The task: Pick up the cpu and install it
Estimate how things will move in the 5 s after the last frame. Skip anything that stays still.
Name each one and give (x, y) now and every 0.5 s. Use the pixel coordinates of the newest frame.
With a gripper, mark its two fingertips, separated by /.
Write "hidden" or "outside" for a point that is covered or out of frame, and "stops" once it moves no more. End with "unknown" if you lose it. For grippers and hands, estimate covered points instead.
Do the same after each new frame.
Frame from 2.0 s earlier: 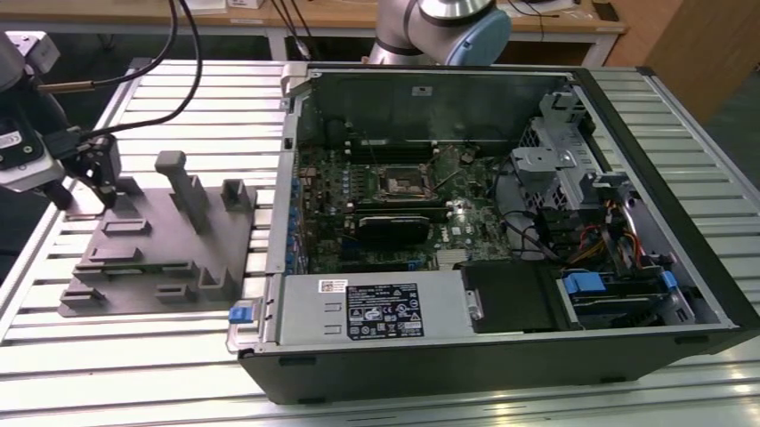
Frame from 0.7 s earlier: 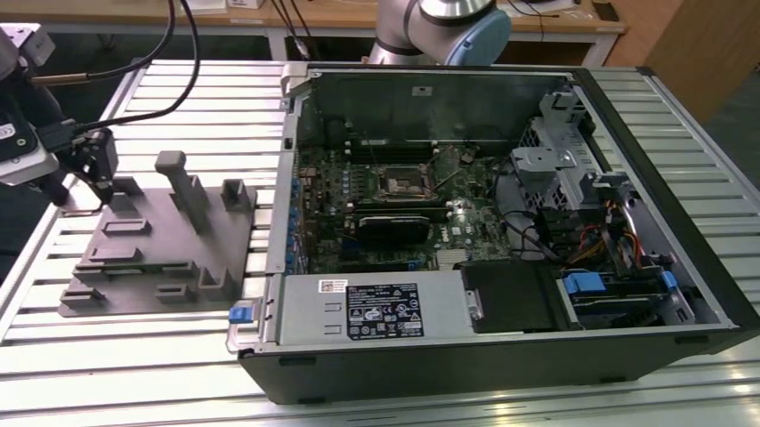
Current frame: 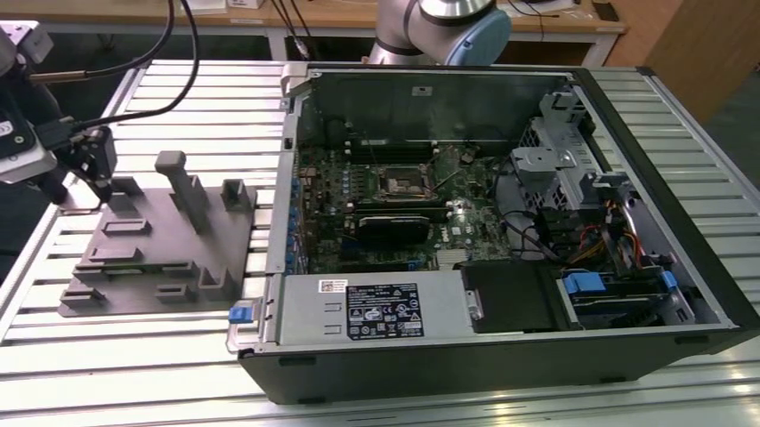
silver square CPU: (81, 198) (80, 197) (79, 195) (78, 194) (77, 193) (76, 193) (75, 191) (74, 190) stops

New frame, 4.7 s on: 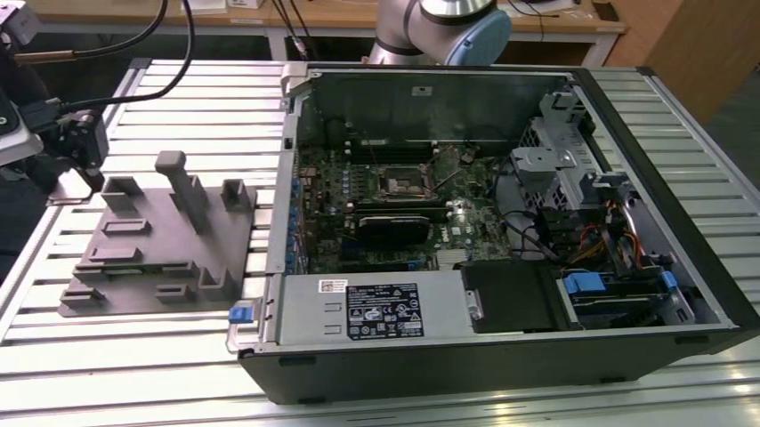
silver square CPU: (71, 187) (70, 187) (68, 186) (67, 185) (66, 184) (64, 182) (64, 181) (63, 180) stops

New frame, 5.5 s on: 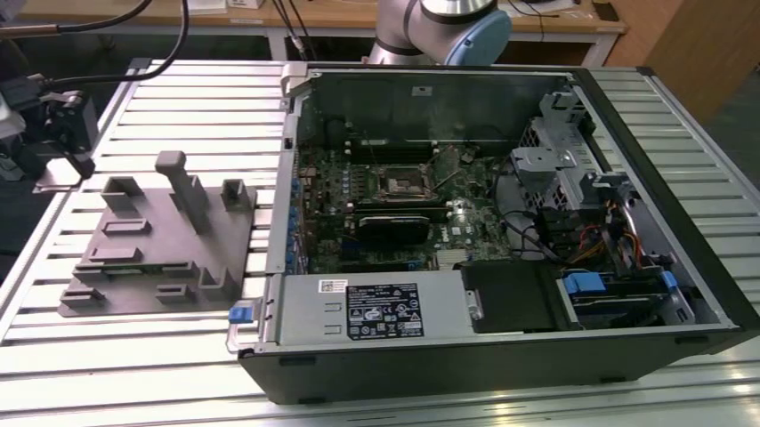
silver square CPU: (58, 176) (56, 174) (56, 172) (55, 171) (53, 170) (51, 168) (50, 166) (49, 165) (46, 161) (44, 159) (42, 157)
gripper: (95, 182)/(54, 184) (94, 181)/(52, 183) (93, 180)/(51, 181) (92, 179)/(50, 180) (91, 178)/(49, 179) (90, 176)/(48, 178) (89, 175)/(47, 176) (87, 173)/(45, 174) (85, 170)/(42, 171) stops

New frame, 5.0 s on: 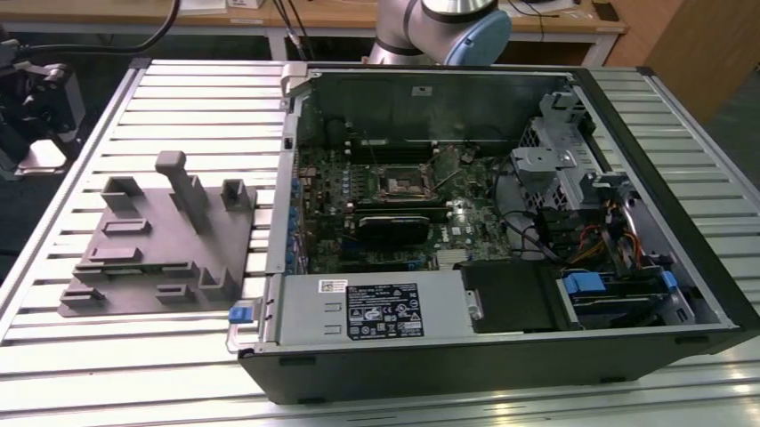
silver square CPU: (42, 157) (40, 155) (39, 153) (38, 152) (36, 150) (35, 149) (33, 147) (31, 145) (30, 144) stops
gripper: (82, 166)/(39, 167) (81, 164)/(37, 166) (79, 162)/(36, 164) (78, 161)/(34, 162) (77, 160)/(33, 161) (76, 158)/(32, 160) (75, 157)/(30, 158) (74, 156)/(29, 157) (73, 154)/(28, 155) stops

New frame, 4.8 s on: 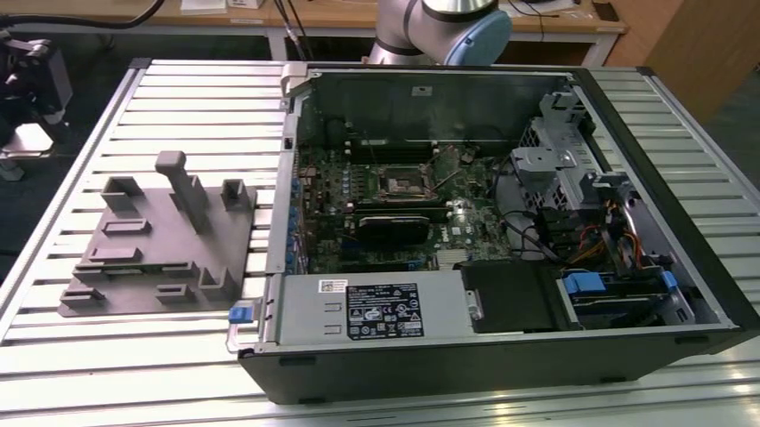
silver square CPU: (27, 140) (26, 138) (24, 136) (23, 134) (21, 132) (19, 129) (17, 126) (13, 121) (9, 115) (5, 109) (7, 106)
gripper: (70, 151)/(25, 152) (69, 149)/(23, 150) (68, 147)/(22, 148) (66, 145)/(20, 147) (65, 143)/(18, 145) (63, 141)/(16, 142) (61, 139)/(14, 140) (58, 134)/(10, 136) (53, 129)/(5, 130) (49, 123)/outside (48, 120)/outside

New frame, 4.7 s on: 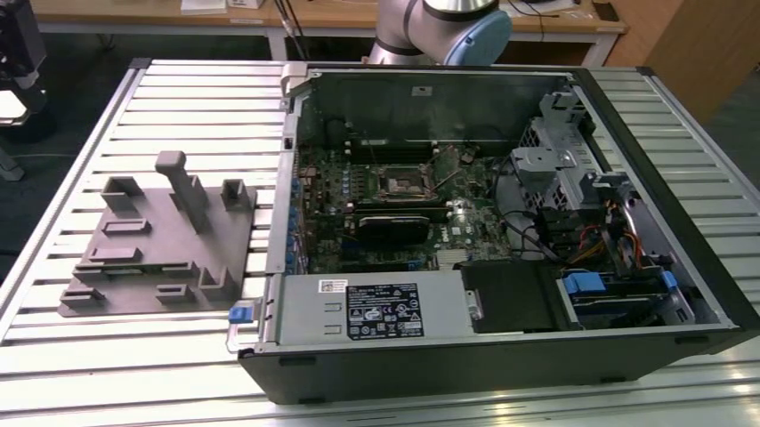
silver square CPU: (4, 107) (10, 105) (15, 105) (23, 106) (30, 106) (37, 106) (45, 106) (52, 106) (59, 106) (66, 106) (73, 106)
gripper: (48, 121)/outside (50, 120)/(1, 121) (59, 120)/(9, 121) (66, 120)/(17, 121) (74, 120)/(25, 121) (80, 120)/(32, 121) (88, 120)/(39, 121) (95, 120)/(46, 121) (101, 120)/(53, 121) (108, 120)/(60, 121) (114, 120)/(66, 121)

